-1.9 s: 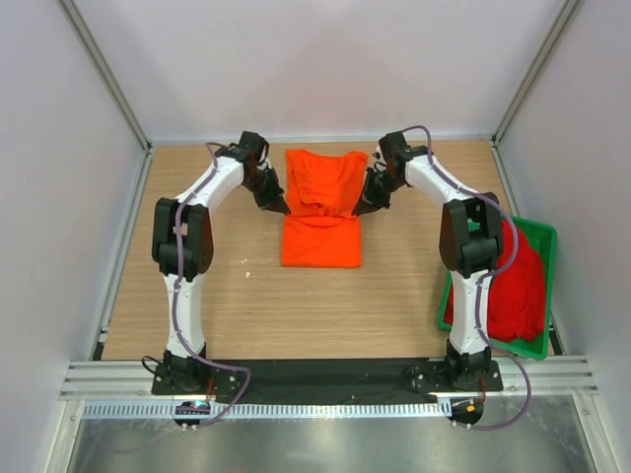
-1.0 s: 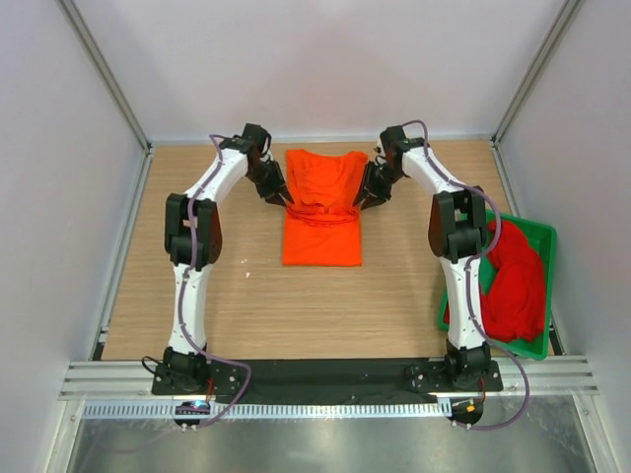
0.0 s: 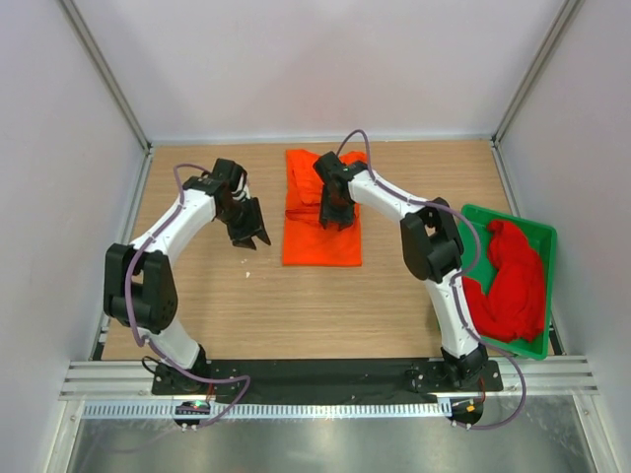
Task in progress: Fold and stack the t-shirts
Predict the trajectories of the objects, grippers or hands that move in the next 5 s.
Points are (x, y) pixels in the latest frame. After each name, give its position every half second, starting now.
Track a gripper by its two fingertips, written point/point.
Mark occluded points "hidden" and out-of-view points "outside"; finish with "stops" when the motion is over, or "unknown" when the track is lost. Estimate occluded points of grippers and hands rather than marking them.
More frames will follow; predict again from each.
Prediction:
orange t-shirt: (323, 207) (324, 202) (324, 197) (324, 197) (324, 197) (327, 207) (329, 221) (329, 228) stops
robot's left gripper: (257, 247)/(269, 242) (257, 245)/(269, 241) (259, 246)/(271, 241) (286, 237)/(292, 234) (297, 236)/(302, 233) (297, 267)/(302, 264) (299, 276)/(306, 273) (298, 236)/(302, 233) (298, 234)/(302, 231) stops
robot's right gripper: (326, 228)/(339, 229) (324, 215)/(338, 216) (329, 184)/(344, 186) (339, 201)/(351, 201) (344, 235)/(350, 235) (352, 259)/(358, 259) (364, 263)/(371, 263) (346, 233)/(353, 234) (350, 223)/(357, 223) (355, 223)/(362, 224) (360, 223)/(366, 223)

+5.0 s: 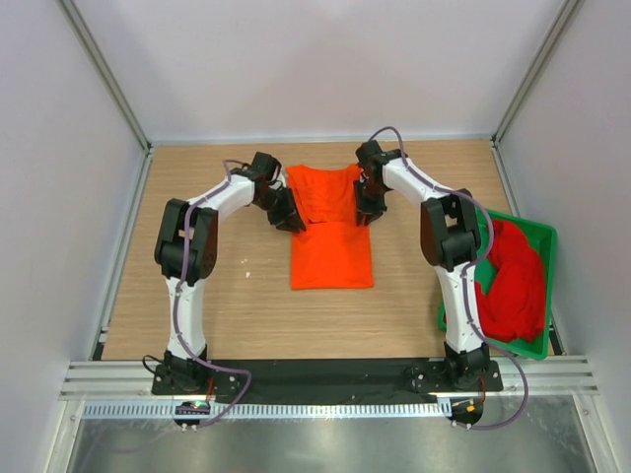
robot's left gripper: (301, 231)/(305, 229) (300, 229)/(305, 226) (298, 231)/(302, 229) (294, 231)/(303, 227) (280, 221)/(295, 217) (282, 284)/(296, 278) (286, 291)/(299, 282) (289, 292)/(301, 283) (294, 293)/(303, 285) (297, 290)/(303, 285) (299, 287)/(302, 285)
robot's right gripper: (360, 224)/(366, 224) (360, 218)/(367, 218) (363, 225)/(369, 224) (363, 224)/(370, 224) (375, 227)/(390, 226) (374, 270)/(389, 271) (374, 283)/(387, 286) (372, 286)/(384, 291) (369, 282)/(381, 290) (370, 282)/(381, 290) (367, 278)/(378, 286)

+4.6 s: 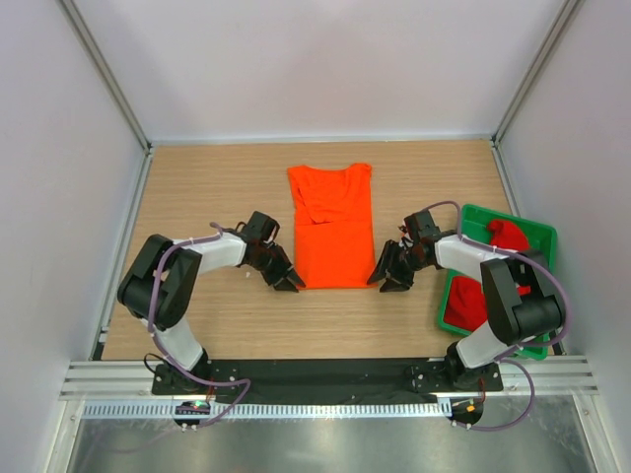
orange t-shirt: (333, 228) (333, 228) (332, 229) (338, 254) (338, 271) (335, 270) (335, 256) (333, 251) (332, 247) (331, 244) (331, 235)
robot's left gripper: (298, 289)/(303, 285) (299, 287)/(302, 285) (301, 287)/(301, 287) (302, 312)/(302, 312) (302, 341)/(302, 341) (300, 307)/(300, 307) (297, 256)/(297, 256) (291, 235)/(291, 235) (296, 218)/(296, 218) (296, 215)/(296, 215) (298, 209)/(298, 209)
robot's right gripper: (370, 282)/(381, 289) (367, 278)/(377, 285) (373, 284)/(373, 284) (379, 315)/(379, 315) (388, 337)/(388, 337) (384, 301)/(384, 301) (378, 257)/(378, 257) (370, 237)/(370, 237) (370, 224)/(370, 225) (366, 221)/(366, 221) (364, 211)/(365, 211)

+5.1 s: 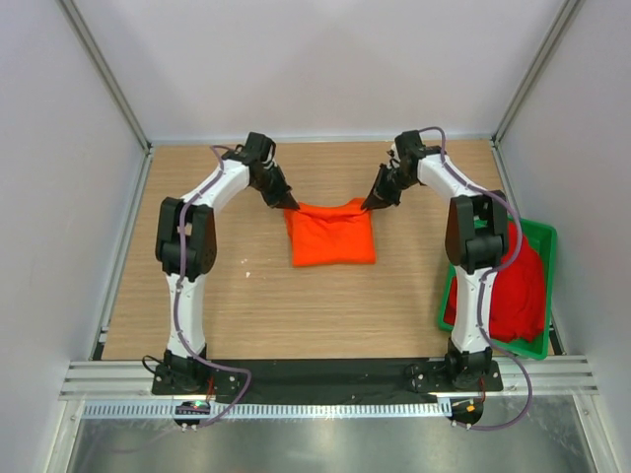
orange t-shirt: (331, 234) (331, 231) (331, 231) (331, 230) (331, 230) (332, 229) (333, 228) (335, 227) (335, 227) (335, 227) (348, 219)
robot's left gripper: (297, 207)/(298, 207) (279, 200)/(288, 192) (313, 216)/(313, 216) (323, 209)/(323, 208) (325, 199)/(325, 199) (307, 203)/(307, 202) (301, 198)/(302, 197) (288, 183)/(292, 179) (278, 231)/(283, 227) (274, 235)/(279, 232) (274, 238)/(279, 234)
robot's right gripper: (364, 208)/(365, 209) (365, 180)/(374, 186) (352, 216)/(352, 217) (340, 209)/(340, 209) (339, 201)/(339, 201) (343, 200)/(343, 200) (347, 189)/(349, 192) (369, 181)/(382, 188) (370, 209)/(384, 213) (362, 214)/(376, 216) (356, 220)/(362, 221)

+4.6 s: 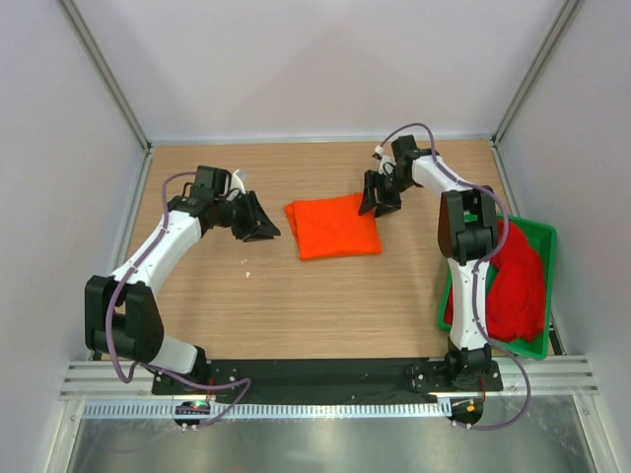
orange t-shirt: (335, 227) (354, 216) (372, 205) (415, 188) (434, 180) (446, 174) (458, 168) stops
robot's left gripper: (274, 236)/(279, 232) (275, 239)/(279, 236) (274, 247)/(278, 244) (275, 258)/(279, 256) (279, 263)/(282, 260) (278, 264)/(282, 262) (281, 265)/(285, 263) (282, 267)/(285, 265) (284, 255)/(288, 253) (277, 263)/(284, 258) (263, 297)/(273, 286)
robot's right gripper: (359, 214)/(374, 216) (359, 221)/(361, 221) (388, 191)/(390, 191) (440, 169)/(443, 169) (465, 154)/(468, 153) (473, 154)/(475, 154) (480, 153)/(483, 153) (481, 151)/(497, 150) (481, 124)/(512, 126) (382, 184)/(413, 189) (378, 277)/(400, 291)

